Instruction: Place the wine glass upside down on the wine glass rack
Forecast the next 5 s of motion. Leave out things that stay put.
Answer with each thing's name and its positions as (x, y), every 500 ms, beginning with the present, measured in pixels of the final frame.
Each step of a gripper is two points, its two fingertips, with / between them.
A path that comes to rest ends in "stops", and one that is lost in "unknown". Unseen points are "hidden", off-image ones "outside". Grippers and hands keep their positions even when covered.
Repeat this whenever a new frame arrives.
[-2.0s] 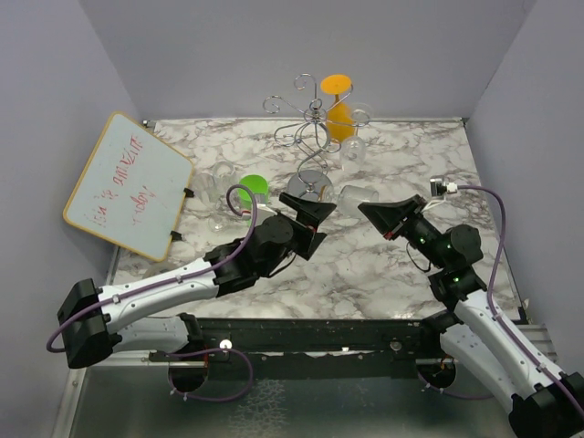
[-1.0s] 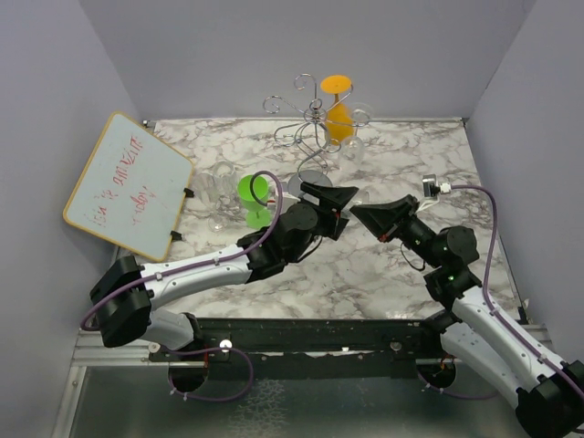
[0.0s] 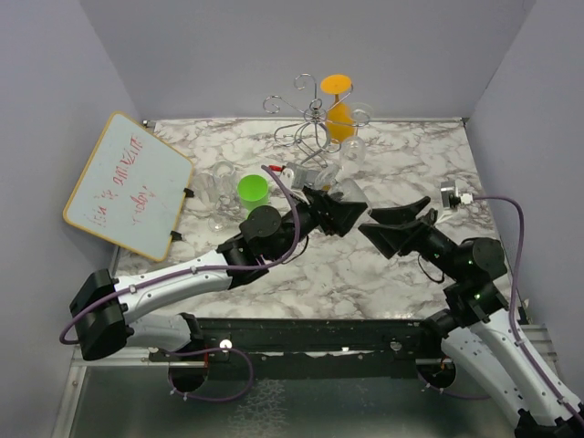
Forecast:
clear wine glass: (348, 194) (346, 202) (345, 209) (346, 219) (347, 221) (347, 221) (346, 221) (346, 219) stops
robot's left gripper: (347, 194)/(366, 203) (348, 193)/(365, 215) (344, 195)/(361, 218) (345, 207)/(360, 231) (346, 211)/(360, 235) (347, 211)/(360, 234) (347, 213)/(360, 237) (348, 209)/(363, 234) (346, 205)/(358, 233) (348, 208)/(358, 236) (348, 210)/(357, 234)
robot's right gripper: (361, 224)/(368, 210) (366, 218)/(376, 201) (379, 198)/(396, 198) (351, 202)/(359, 200) (346, 211)/(351, 211) (349, 214)/(353, 215) (343, 216)/(344, 216) (351, 209)/(351, 209) (357, 203)/(357, 203) stops

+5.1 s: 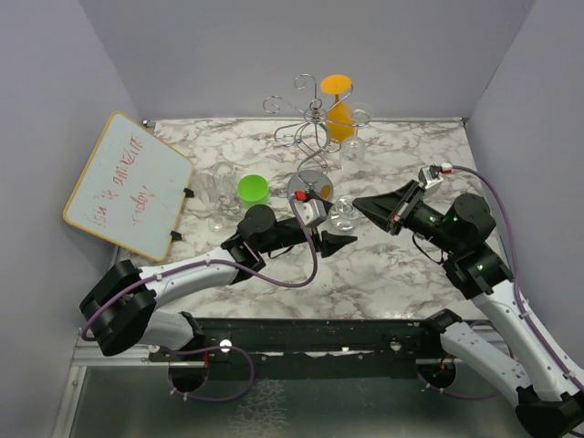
clear wine glass: (343, 215) (327, 208) (290, 173) (296, 161) (299, 154) (297, 148) (290, 144) (283, 146) (285, 152) (288, 153) (290, 154)
robot's left gripper: (347, 210)/(356, 234) (329, 207)/(340, 229) (291, 168)/(307, 184) (299, 164)/(314, 179) (301, 155)/(316, 169) (296, 151)/(313, 164) (285, 146)/(305, 156) (275, 147)/(295, 157) (279, 153)/(298, 166) (281, 154)/(300, 168) (277, 160)/(302, 178)
robot's right gripper: (354, 202)/(354, 203) (355, 196)/(356, 209) (361, 197)/(367, 209) (366, 194)/(374, 205) (366, 192)/(375, 202) (368, 192)/(377, 202) (369, 192)/(378, 202) (370, 192)/(378, 202) (371, 192)/(379, 202) (371, 192)/(379, 202) (376, 194)/(383, 202)

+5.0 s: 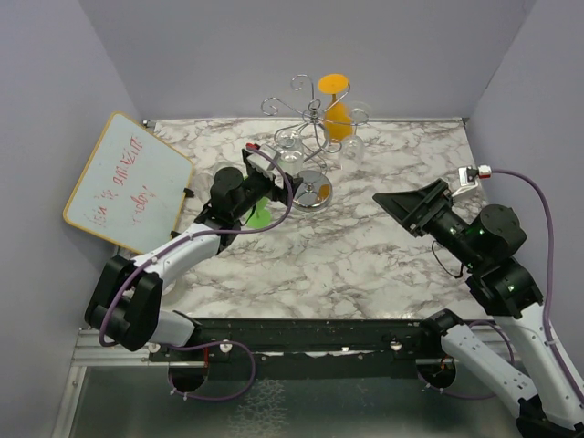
green wine glass: (255, 199) (255, 199) (255, 199) (255, 199) (255, 199) (257, 203) (276, 214) (314, 230) (314, 217) stops
robot's left gripper: (277, 160)/(302, 178) (266, 163)/(294, 180) (249, 185)/(274, 194) (260, 189)/(274, 193) (264, 192)/(272, 194) (263, 203)/(263, 203) (271, 209)/(271, 209) (311, 224)/(311, 224) (308, 212)/(308, 212) stops
robot's right gripper: (376, 194)/(383, 202) (377, 194)/(384, 202) (376, 197)/(383, 206) (375, 199)/(383, 207) (378, 204)/(386, 213) (374, 211)/(381, 221) (362, 226)/(366, 245) (353, 222)/(354, 245) (346, 214)/(347, 234) (329, 201)/(332, 216) (323, 205)/(326, 220)

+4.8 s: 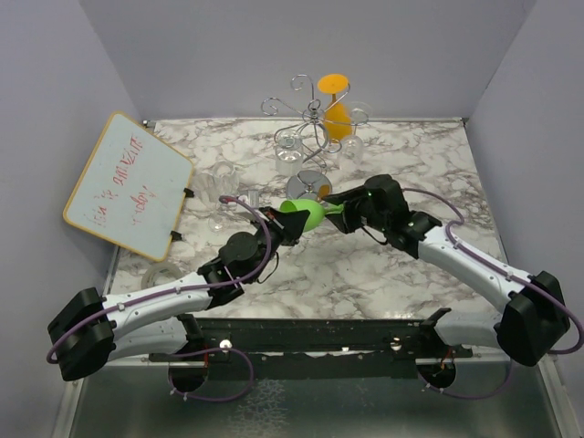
green wine glass: (312, 214) (311, 217) (324, 221) (351, 240) (356, 245) (351, 250) (349, 250) (347, 247) (340, 224) (339, 199) (340, 177)
robot's left gripper: (308, 211)/(308, 211) (307, 217)/(308, 217) (292, 224)/(309, 225) (305, 224)/(328, 225) (313, 218)/(337, 219) (338, 232)/(347, 231) (342, 236)/(342, 236) (346, 238)/(347, 238) (335, 207)/(335, 207) (346, 185)/(346, 185) (352, 156)/(352, 156)
robot's right gripper: (324, 198)/(327, 214) (324, 210)/(324, 210) (336, 203)/(336, 204) (352, 213)/(353, 213) (346, 230)/(347, 229) (340, 240)/(341, 239) (341, 240)/(341, 239) (339, 242)/(340, 241) (342, 263)/(354, 224) (369, 241)/(387, 209) (384, 222)/(402, 203)

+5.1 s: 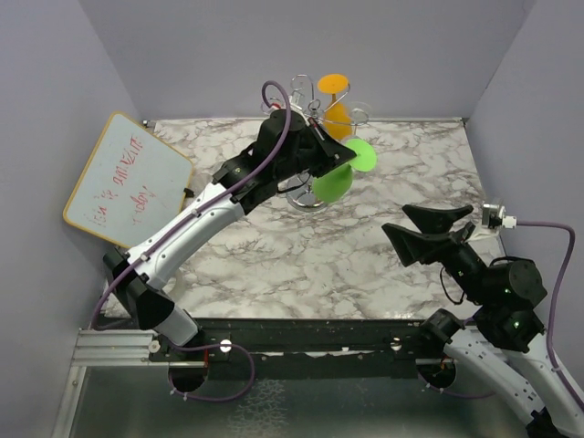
green wine glass: (340, 172) (339, 147) (325, 152) (319, 151) (317, 155) (323, 162) (323, 173) (327, 171) stops
robot's left gripper: (354, 153)/(354, 153) (350, 126)/(350, 126) (336, 124)/(336, 124) (323, 124)/(323, 124) (323, 132)/(323, 132) (335, 141)/(335, 141) (332, 147)/(339, 141) (324, 159)/(338, 147) (288, 188)/(316, 192) (225, 185)/(253, 188) (203, 182)/(222, 179)
robot's right gripper: (385, 222)/(403, 205) (386, 223)/(402, 208) (396, 223)/(409, 207) (393, 221)/(406, 207) (393, 218)/(407, 207) (391, 216)/(404, 206) (394, 215)/(407, 206) (394, 212)/(409, 205) (372, 209)/(392, 204) (355, 214)/(375, 207) (352, 214)/(370, 208)

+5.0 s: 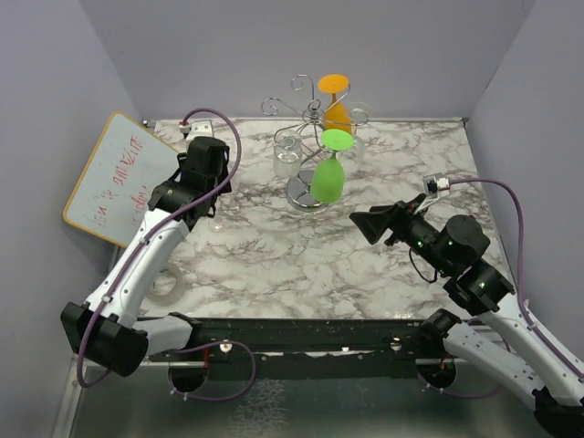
clear champagne flute: (210, 198) (211, 198) (215, 202) (236, 213) (267, 225) (294, 232) (310, 241) (319, 243) (319, 241) (321, 238) (327, 235)
robot's left gripper: (203, 181)/(221, 178) (214, 179)/(220, 178) (216, 181)/(216, 181) (232, 193)/(232, 193) (271, 219)/(271, 219) (285, 222)/(285, 222) (309, 230)/(309, 230) (316, 236)/(316, 236) (315, 237)/(315, 237) (313, 239)/(317, 239) (299, 240)/(323, 241)
robot's right gripper: (352, 214)/(369, 208) (351, 214)/(367, 208) (348, 213)/(363, 208) (349, 212)/(363, 217) (345, 224)/(352, 244) (338, 239)/(341, 264) (334, 237)/(335, 258) (334, 236)/(334, 251) (332, 235)/(332, 245) (333, 232)/(333, 232) (346, 219)/(346, 220)

